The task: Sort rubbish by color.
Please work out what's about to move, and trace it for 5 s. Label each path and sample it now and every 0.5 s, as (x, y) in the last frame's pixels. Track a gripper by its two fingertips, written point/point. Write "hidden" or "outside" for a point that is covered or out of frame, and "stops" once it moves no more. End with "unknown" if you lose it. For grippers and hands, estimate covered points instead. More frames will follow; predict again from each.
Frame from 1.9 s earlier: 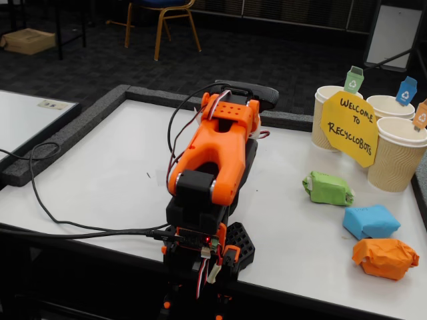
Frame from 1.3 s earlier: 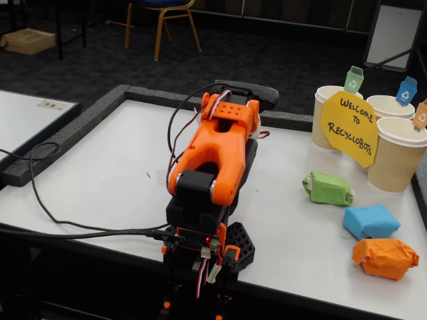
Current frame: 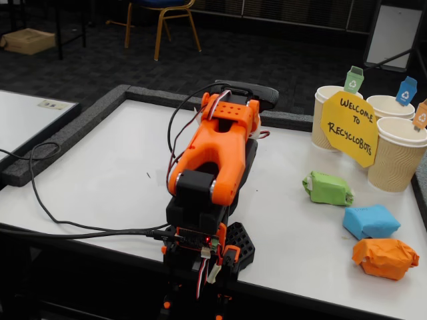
gripper: (241, 170)/(241, 170) (241, 170)/(241, 170) (241, 170)/(241, 170) (241, 170)/(241, 170) (241, 170)/(242, 167) (253, 143)/(255, 138) (279, 109)/(282, 104) (315, 126)/(320, 119) (317, 136)/(323, 130) (321, 154)/(328, 149) (327, 151)/(334, 147)

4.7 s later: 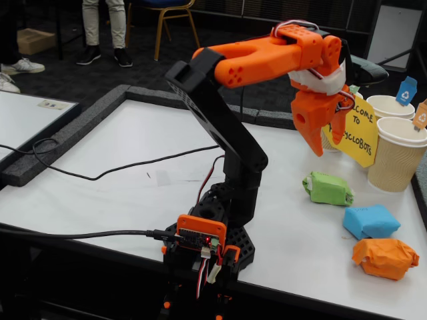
green paper packet: (328, 189) (328, 189) (328, 189) (328, 189) (328, 189) (328, 189) (328, 188) (327, 187) (327, 187) (324, 178) (321, 176)
gripper: (322, 157)/(329, 152) (327, 143)/(334, 138) (322, 136)/(329, 131) (330, 137)/(338, 133) (356, 148)/(367, 143) (359, 151)/(370, 146) (352, 154)/(363, 149) (335, 185)/(346, 181) (321, 187)/(337, 182) (321, 194)/(335, 189) (325, 192)/(327, 191)

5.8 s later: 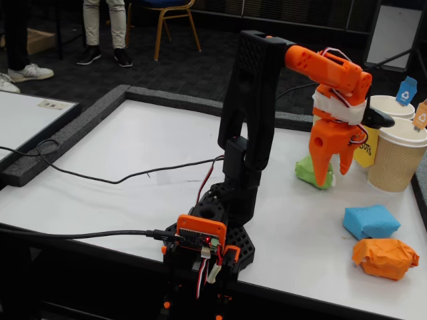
green paper packet: (316, 172) (316, 172) (319, 172) (320, 173) (322, 166) (336, 119) (340, 75) (353, 43) (350, 56) (330, 55) (329, 67)
gripper: (324, 187)/(336, 182) (306, 172)/(318, 164) (317, 175)/(331, 166) (323, 172)/(325, 170) (323, 175)/(325, 174) (338, 123)/(341, 121) (336, 81)/(339, 79) (352, 42)/(354, 39) (351, 59)/(353, 57) (332, 58)/(334, 56) (328, 76)/(329, 74)

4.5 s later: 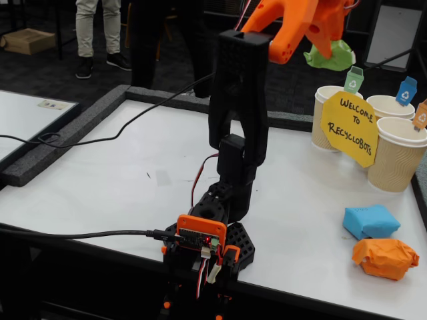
green paper packet: (330, 55) (329, 67) (333, 72) (339, 71) (340, 74) (339, 80) (351, 73) (342, 89) stops
gripper: (332, 58)/(334, 56) (328, 76)/(329, 74) (339, 72)/(340, 70) (346, 68)/(350, 60) (345, 74)/(349, 67) (344, 81)/(346, 78) (344, 91)/(355, 75) (345, 92)/(349, 86) (344, 93)/(358, 73) (350, 93)/(350, 92) (356, 39)/(356, 39)

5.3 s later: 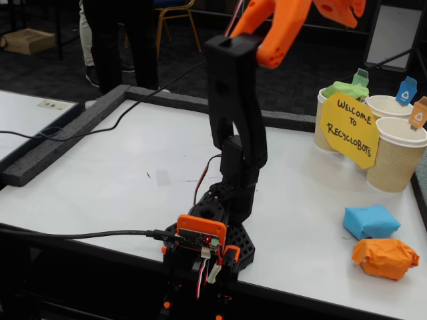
gripper: (358, 26)/(358, 26) (354, 76)/(354, 76) (369, 137)/(369, 137) (389, 166)/(389, 166) (385, 168)/(386, 168) (392, 172)/(407, 170) (360, 193)/(377, 197) (356, 213)/(377, 221) (360, 219)/(388, 230) (358, 210)/(386, 223) (367, 193)/(395, 203)

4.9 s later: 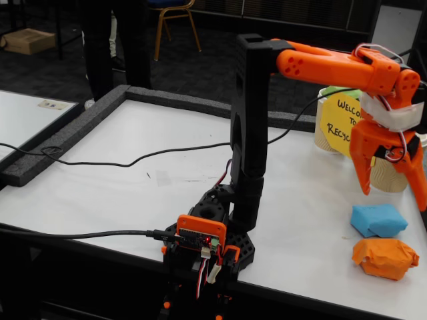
blue paper packet: (378, 221) (379, 218) (385, 200) (390, 182) (395, 159) (398, 129) (401, 99) (405, 74) (404, 60) (401, 74) (394, 75)
gripper: (368, 196)/(395, 207) (360, 202)/(390, 213) (362, 217)/(383, 226) (364, 213)/(369, 216) (399, 150)/(405, 151) (398, 110)/(404, 109) (401, 92)/(405, 89) (396, 83)/(400, 79) (398, 61)/(402, 58) (397, 73)/(401, 72) (390, 69)/(395, 67)

